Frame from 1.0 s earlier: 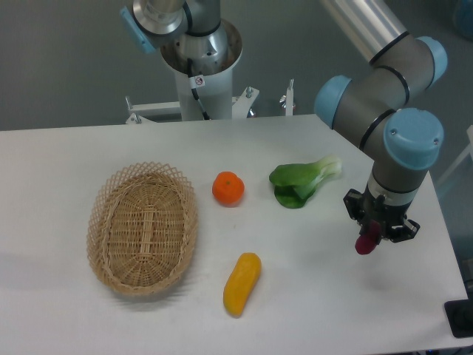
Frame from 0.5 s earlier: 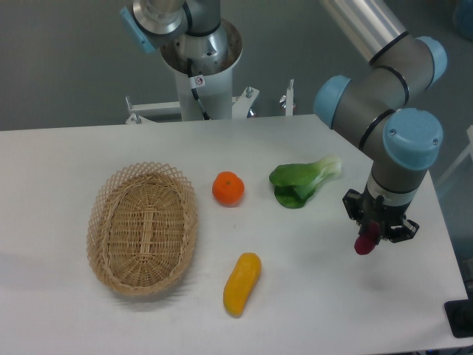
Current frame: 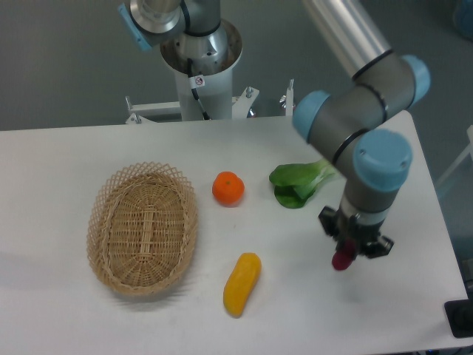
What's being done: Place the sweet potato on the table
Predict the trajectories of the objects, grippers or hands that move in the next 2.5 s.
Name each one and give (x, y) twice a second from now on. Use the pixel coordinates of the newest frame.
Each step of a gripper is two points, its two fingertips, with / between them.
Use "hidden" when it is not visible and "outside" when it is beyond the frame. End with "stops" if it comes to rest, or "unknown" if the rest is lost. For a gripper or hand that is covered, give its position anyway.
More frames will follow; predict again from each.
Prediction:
purple sweet potato: (350, 249) (326, 271) (312, 279) (307, 277) stops
gripper: (347, 249)/(346, 248) (318, 283)/(317, 283) (306, 279)/(305, 279) (305, 280)/(299, 277) (325, 289)/(287, 270) (355, 282)/(313, 265)

